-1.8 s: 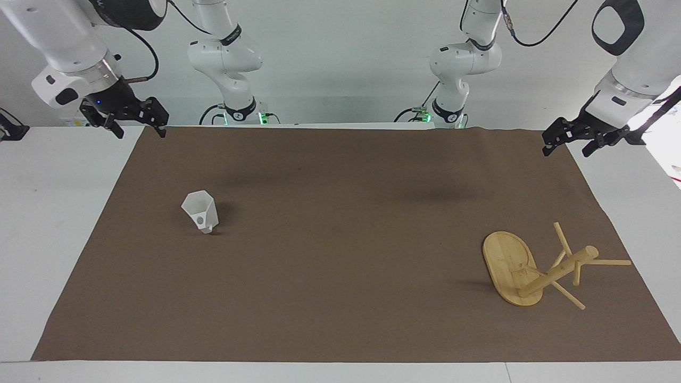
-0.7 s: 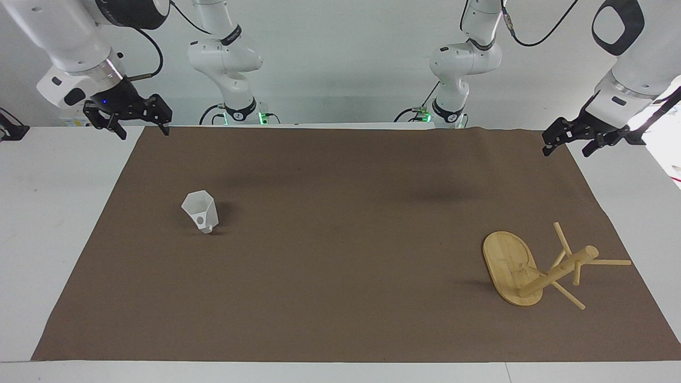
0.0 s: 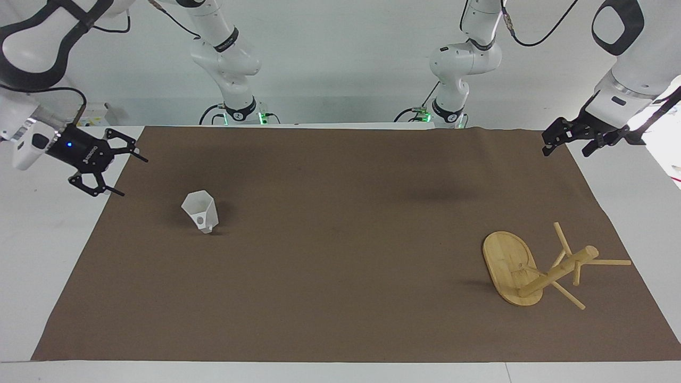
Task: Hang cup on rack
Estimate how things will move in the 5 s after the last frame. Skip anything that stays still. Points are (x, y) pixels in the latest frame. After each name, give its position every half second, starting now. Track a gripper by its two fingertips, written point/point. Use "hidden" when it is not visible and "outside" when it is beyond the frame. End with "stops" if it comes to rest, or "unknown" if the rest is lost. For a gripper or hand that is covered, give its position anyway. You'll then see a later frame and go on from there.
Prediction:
white faceted cup: (200, 211) (200, 211) (200, 211) (200, 211) (200, 211) (200, 211) (201, 211) (203, 211) (245, 221) (310, 227) (351, 220)
robot's left gripper: (548, 153)/(585, 153) (548, 153)/(585, 153) (548, 153)/(585, 153) (548, 153)/(585, 153) (548, 153)/(585, 153) (548, 153)/(585, 153) (548, 153)/(585, 153) (547, 153)/(584, 153) (514, 163)/(550, 159) (404, 156)/(437, 148) (362, 185)/(393, 175)
robot's right gripper: (124, 190)/(147, 160) (143, 214)/(152, 185) (175, 229)/(180, 204) (187, 228)/(190, 204) (197, 225)/(200, 202) (206, 227)/(207, 204) (212, 225)/(212, 203) (215, 223)/(215, 204) (242, 237)/(243, 215) (328, 247)/(329, 222) (361, 238)/(363, 215)

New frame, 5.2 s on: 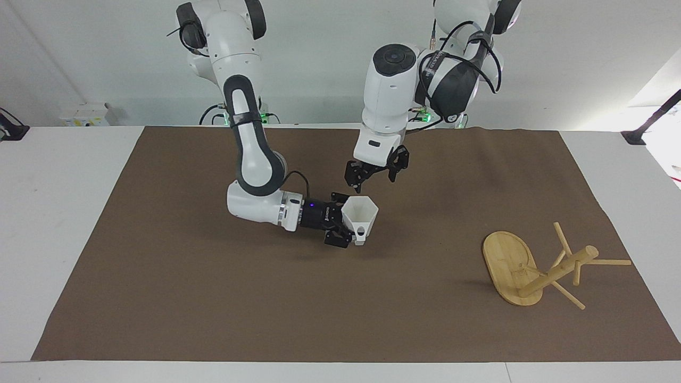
white faceted cup: (360, 217) (362, 217) (359, 221) (359, 223) (359, 226) (380, 244) (421, 249) (456, 252) (480, 260) (497, 263) (508, 265)
robot's left gripper: (359, 192)/(390, 181) (363, 201)/(385, 193) (371, 210)/(373, 210) (371, 212)/(372, 211) (370, 214)/(372, 213) (384, 230)/(385, 229) (435, 233)/(436, 233) (459, 233)/(459, 233) (483, 242)/(482, 242) (496, 244)/(496, 244) (507, 244)/(506, 244)
robot's right gripper: (368, 236)/(369, 213) (370, 235)/(371, 212) (366, 239)/(368, 217) (365, 241)/(367, 218) (351, 244)/(355, 216) (284, 245)/(287, 217) (211, 231)/(216, 202) (152, 194)/(174, 165) (135, 145)/(172, 131) (131, 128)/(169, 128) (132, 124)/(170, 126)

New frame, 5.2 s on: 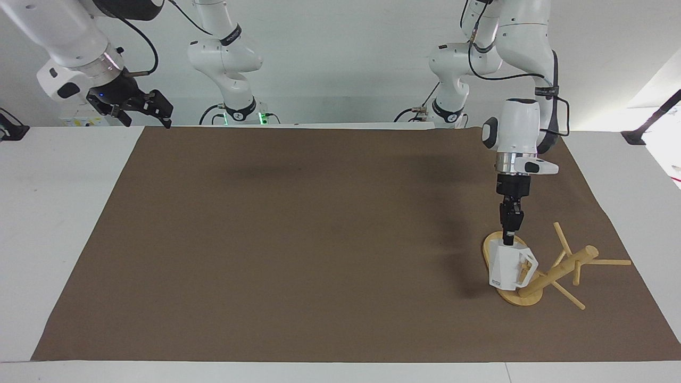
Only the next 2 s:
white faceted cup: (511, 266) (522, 276) stops
robot's left gripper: (509, 245)/(508, 244) (521, 250)/(513, 235) (540, 225)/(532, 204) (551, 183)/(556, 160) (545, 158)/(574, 146)

